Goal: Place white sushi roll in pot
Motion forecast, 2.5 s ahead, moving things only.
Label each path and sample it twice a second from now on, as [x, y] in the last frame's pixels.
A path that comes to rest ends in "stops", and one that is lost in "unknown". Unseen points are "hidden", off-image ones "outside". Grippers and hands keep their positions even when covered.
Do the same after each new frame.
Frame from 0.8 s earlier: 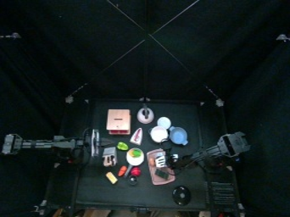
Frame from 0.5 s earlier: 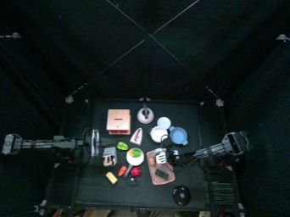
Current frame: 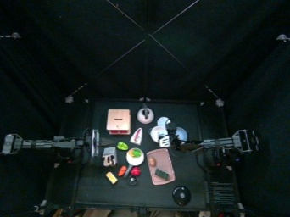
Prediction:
white slotted spatula: [168, 141] [167, 134] [166, 132] [165, 133] stops
robot's right gripper: [163, 137] [163, 130] [161, 131] stops

